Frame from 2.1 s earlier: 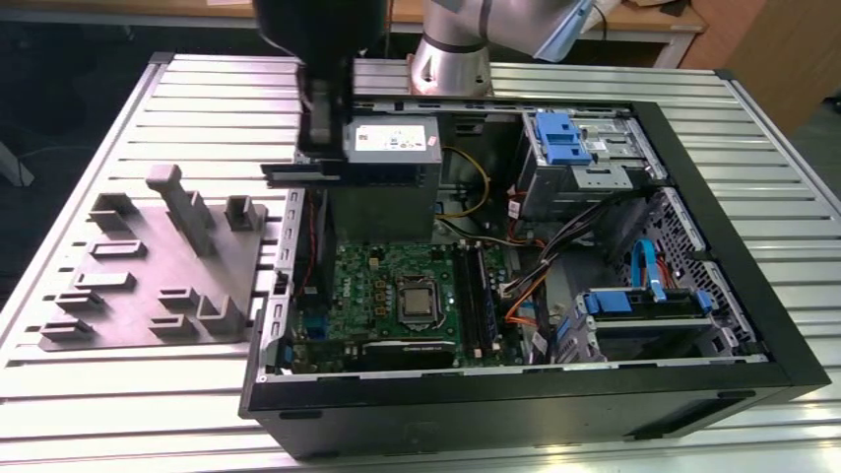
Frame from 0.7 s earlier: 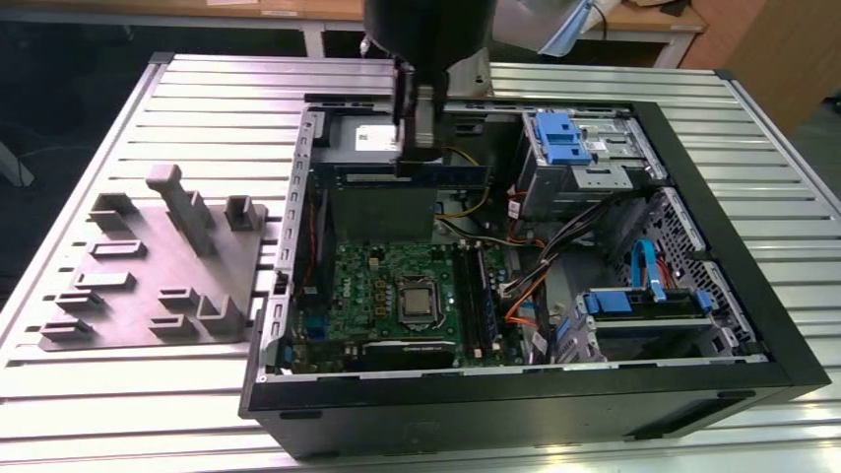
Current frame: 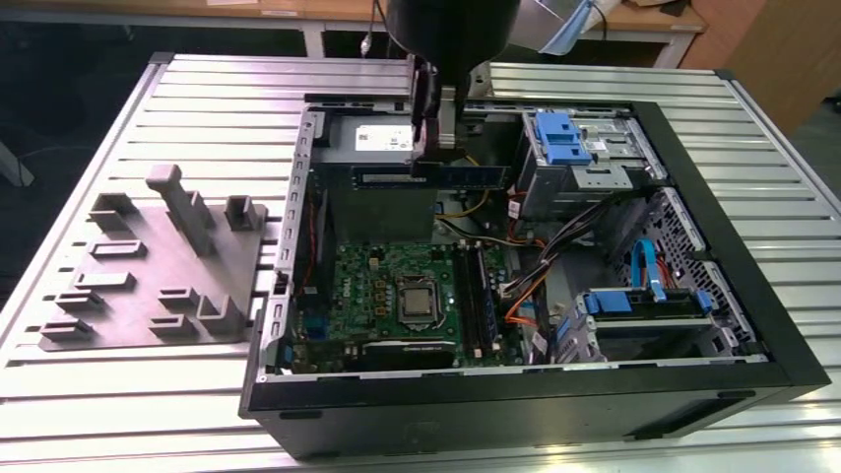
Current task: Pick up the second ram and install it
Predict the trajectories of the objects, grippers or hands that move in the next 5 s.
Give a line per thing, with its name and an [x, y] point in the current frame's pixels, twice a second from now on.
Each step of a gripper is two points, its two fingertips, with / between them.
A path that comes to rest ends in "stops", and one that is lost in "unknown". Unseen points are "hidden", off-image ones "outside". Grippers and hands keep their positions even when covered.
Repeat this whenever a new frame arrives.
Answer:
dark blue RAM stick: [430, 177] [431, 182] [431, 188] [430, 193] [432, 202] [433, 208] [435, 213] [436, 217] [436, 222] [437, 226] [438, 229]
gripper: [423, 179]/[423, 181] [423, 183]/[423, 185] [424, 190]/[424, 192] [425, 195]/[425, 197] [426, 202]/[426, 204] [427, 208]/[427, 210] [429, 214]/[429, 215] [432, 218]/[432, 219] [433, 223]/[433, 225] [433, 228]/[433, 230] [433, 232]/[433, 233]

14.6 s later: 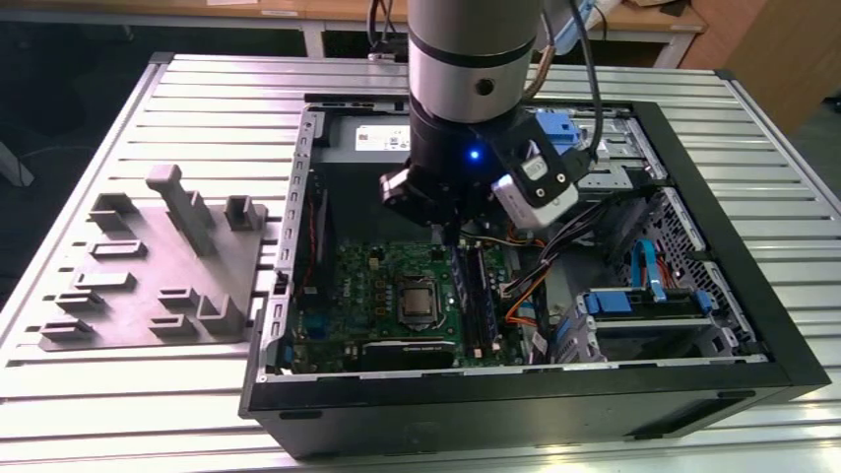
dark blue RAM stick: [453, 242] [453, 243] [455, 244] [458, 248] [462, 251] [466, 254] [469, 258] [469, 261] [469, 264] [468, 269] [468, 271]
gripper: [452, 243]/[450, 243] [452, 243]/[450, 243] [452, 244]/[450, 244] [453, 246]/[451, 246] [458, 248]/[456, 248] [466, 250]/[464, 250] [469, 253]/[468, 253] [469, 257]/[467, 257] [469, 259]/[467, 259] stops

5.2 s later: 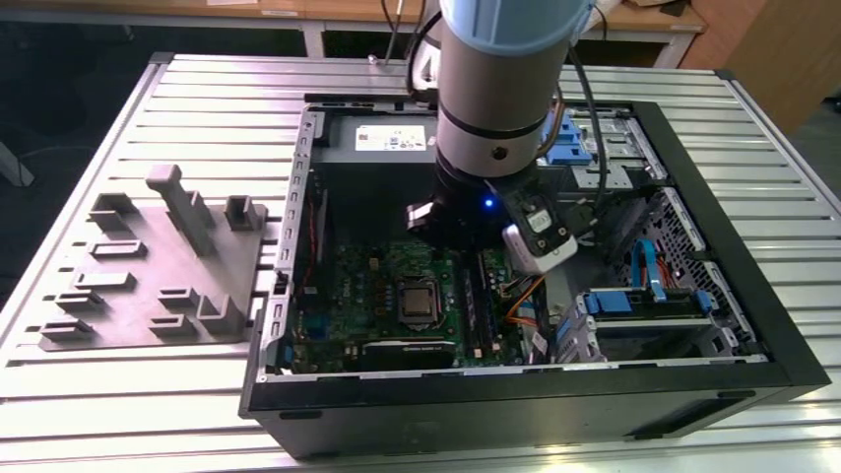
dark blue RAM stick: [469, 272] [471, 275] [472, 278] [472, 280] [472, 282] [472, 283] [472, 284] stops

